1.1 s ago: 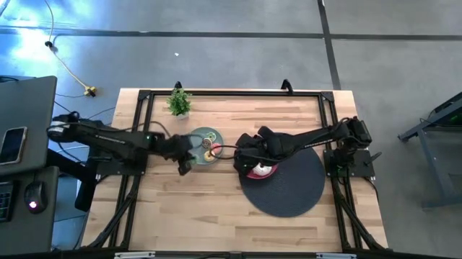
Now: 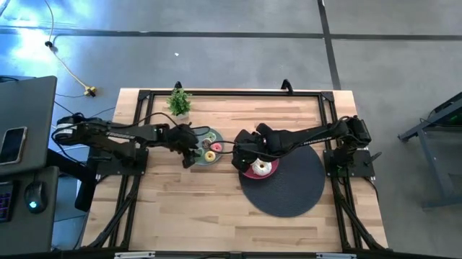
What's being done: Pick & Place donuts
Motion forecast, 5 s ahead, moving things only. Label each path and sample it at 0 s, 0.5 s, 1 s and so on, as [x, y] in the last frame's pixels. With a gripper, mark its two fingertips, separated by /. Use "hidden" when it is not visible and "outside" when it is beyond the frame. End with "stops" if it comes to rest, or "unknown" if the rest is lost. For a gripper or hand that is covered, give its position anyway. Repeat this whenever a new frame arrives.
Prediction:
robot's left gripper: [198, 149]/[199, 156] [188, 135]/[191, 143] [189, 134]/[190, 144] [192, 143]/[191, 153] [190, 143]/[190, 153] [174, 138]/[175, 146] [182, 143]/[182, 151] [182, 145]/[182, 153] stops
robot's right gripper: [242, 147]/[247, 141] [241, 151]/[245, 144] [247, 139]/[250, 134] [276, 141]/[277, 139] [286, 146]/[285, 143] [293, 147]/[291, 144] [290, 139]/[290, 136] [289, 140]/[289, 137] [298, 135]/[297, 132] stops

